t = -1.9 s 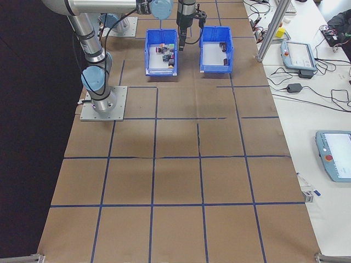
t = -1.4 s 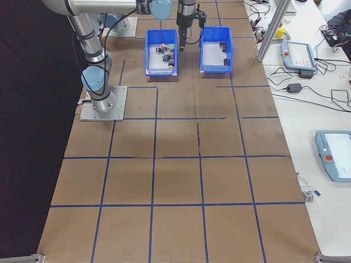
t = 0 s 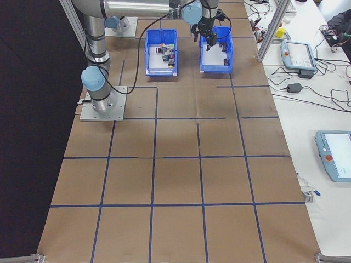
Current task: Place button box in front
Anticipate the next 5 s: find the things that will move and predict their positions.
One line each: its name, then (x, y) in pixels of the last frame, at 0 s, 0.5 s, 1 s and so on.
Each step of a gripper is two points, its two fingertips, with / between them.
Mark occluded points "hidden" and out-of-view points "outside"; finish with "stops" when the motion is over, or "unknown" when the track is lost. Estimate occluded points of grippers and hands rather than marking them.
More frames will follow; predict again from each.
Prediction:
blue bin with colored buttons: (161, 53) (161, 53) (161, 53) (161, 53) (161, 53) (161, 53) (161, 53) (167, 48) (173, 44) (188, 39) (203, 36)
blue bin with black parts: (216, 50) (216, 50) (216, 50) (216, 50) (216, 50) (216, 50) (216, 50) (222, 53) (228, 55) (226, 68) (221, 81)
right gripper: (208, 50)/(195, 42) (215, 35)/(198, 32) (214, 35)/(197, 33) (212, 36)/(196, 35) (210, 38)/(196, 38) (207, 40)/(198, 40) (204, 42)/(200, 42) (209, 43)/(205, 43) (214, 44)/(211, 44) (210, 56)/(207, 56) (205, 69)/(202, 69)
left gripper: outside (169, 18)/(167, 15) (158, 25)/(162, 23) (146, 33)/(156, 32) (137, 41)/(151, 41) (140, 44)/(150, 44) (143, 47)/(149, 47) (149, 42)/(154, 42) (156, 37)/(160, 37) (171, 31)/(175, 31) (188, 27)/(191, 27)

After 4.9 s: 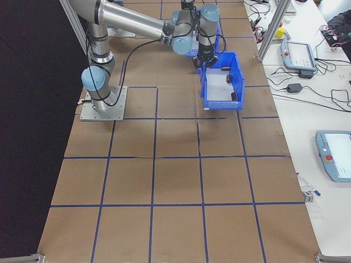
blue bin with colored buttons: (202, 35) (209, 40) (216, 45) (221, 49) (220, 50) stops
blue bin with black parts: (222, 81) (216, 84) (210, 86) (204, 88) (201, 87) (199, 86) (190, 84) (180, 82) (176, 72) (171, 61) (170, 60)
right gripper: (206, 69)/(203, 69) (199, 71)/(197, 71) (193, 74)/(190, 74) (188, 75)/(185, 75) (185, 75)/(182, 75) (182, 74)/(179, 74) (174, 72)/(171, 72) (165, 70)/(162, 70) (160, 61)/(157, 61) (156, 51)/(153, 51) (158, 50)/(152, 50)
left gripper: (186, 26)/(190, 26) (193, 32)/(197, 32) (200, 38)/(203, 38) (205, 41)/(209, 41) (204, 40)/(212, 39) (204, 38)/(214, 38) (200, 25)/(207, 23) (196, 8)/(198, 5) outside outside outside

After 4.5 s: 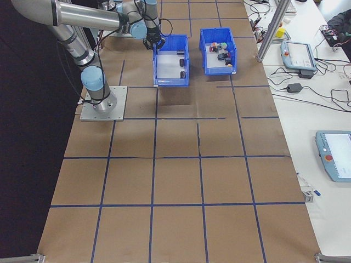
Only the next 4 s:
right gripper: (156, 50)/(153, 50) (158, 50)/(152, 50) (160, 49)/(152, 49) (162, 48)/(151, 49) (169, 51)/(158, 48) (176, 53)/(165, 46) (181, 55)/(171, 45) (181, 54)/(174, 45) (180, 53)/(177, 45)

